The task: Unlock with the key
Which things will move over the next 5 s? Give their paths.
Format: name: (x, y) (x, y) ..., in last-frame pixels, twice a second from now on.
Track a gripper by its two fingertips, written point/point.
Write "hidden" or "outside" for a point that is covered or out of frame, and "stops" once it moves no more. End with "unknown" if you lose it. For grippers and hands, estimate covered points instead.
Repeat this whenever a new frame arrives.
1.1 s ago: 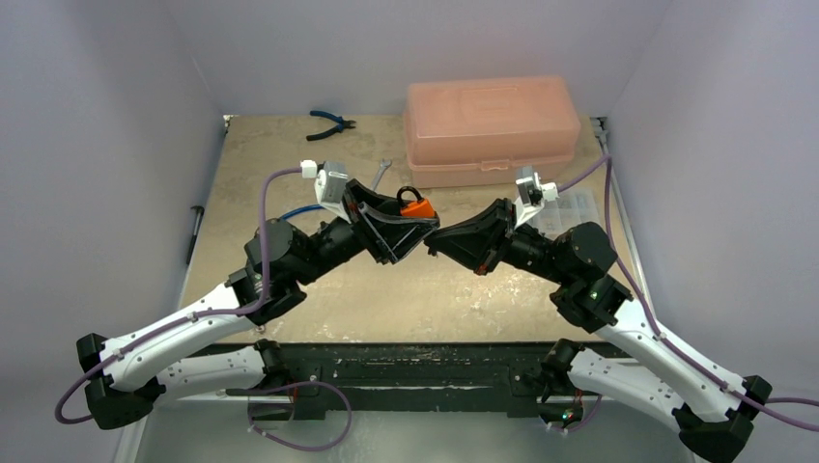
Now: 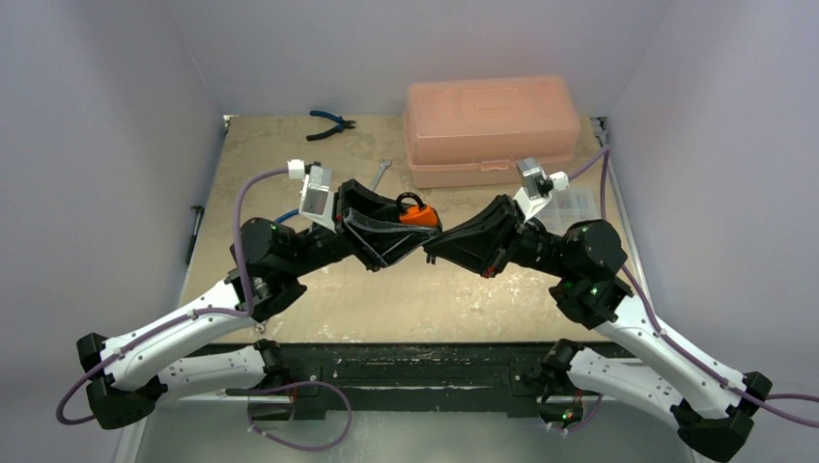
orange padlock with black shackle: (417, 215) (419, 216) (419, 205) (420, 195) (427, 195) (426, 205) (420, 235) (415, 261) stops
black-headed keys on a ring: (430, 252) (433, 257) (434, 245) (436, 235) (440, 233) (443, 240) (442, 263) (442, 283) stops
robot's left gripper: (439, 217)/(441, 230) (444, 227)/(443, 242) (445, 219)/(446, 235) (450, 223)/(461, 255) (414, 208)/(432, 235) (373, 192)/(399, 224) (376, 201)/(391, 244) (401, 227)/(402, 255) (400, 243)/(400, 260) (394, 240)/(395, 272) (378, 232)/(386, 267)
robot's right gripper: (427, 240)/(427, 239) (429, 248)/(429, 248) (430, 242)/(430, 241) (433, 224)/(433, 224) (438, 223)/(438, 222) (441, 232)/(441, 232) (441, 266)/(441, 265) (438, 277)/(438, 277) stops

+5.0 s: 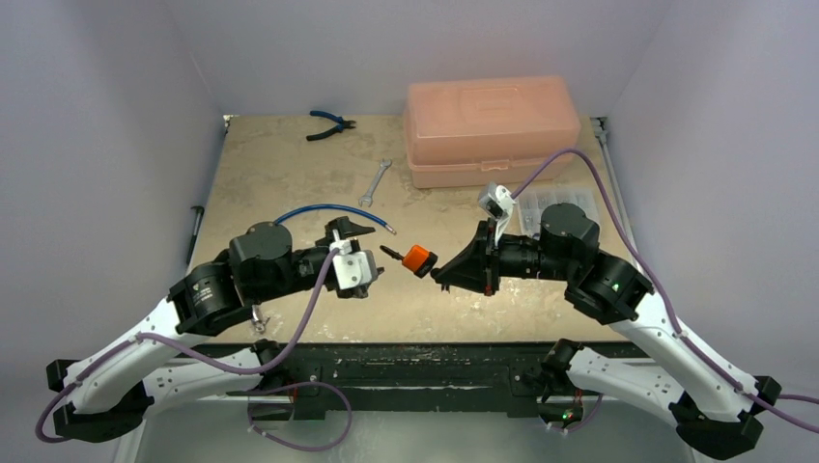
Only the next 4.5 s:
orange padlock with black shackle: (415, 260) (408, 256) (382, 271) (362, 279) (354, 272) stops
black-headed keys on a ring: (442, 279) (432, 275) (407, 287) (385, 294) (378, 286) stops
robot's left gripper: (375, 230)/(384, 267) (329, 221)/(361, 254) (313, 237)/(349, 259) (321, 244)/(356, 266) (324, 245)/(358, 267) (325, 246)/(359, 268) (325, 246)/(359, 269) (324, 244)/(361, 268) (330, 226)/(370, 246) (284, 206)/(328, 208)
robot's right gripper: (437, 273)/(437, 272) (425, 271)/(425, 271) (403, 278)/(403, 278) (373, 290)/(373, 290) (368, 283)/(368, 283) (359, 277)/(375, 271) (368, 259)/(393, 249) (393, 222)/(424, 207) (461, 221)/(495, 211) (489, 228)/(523, 224)

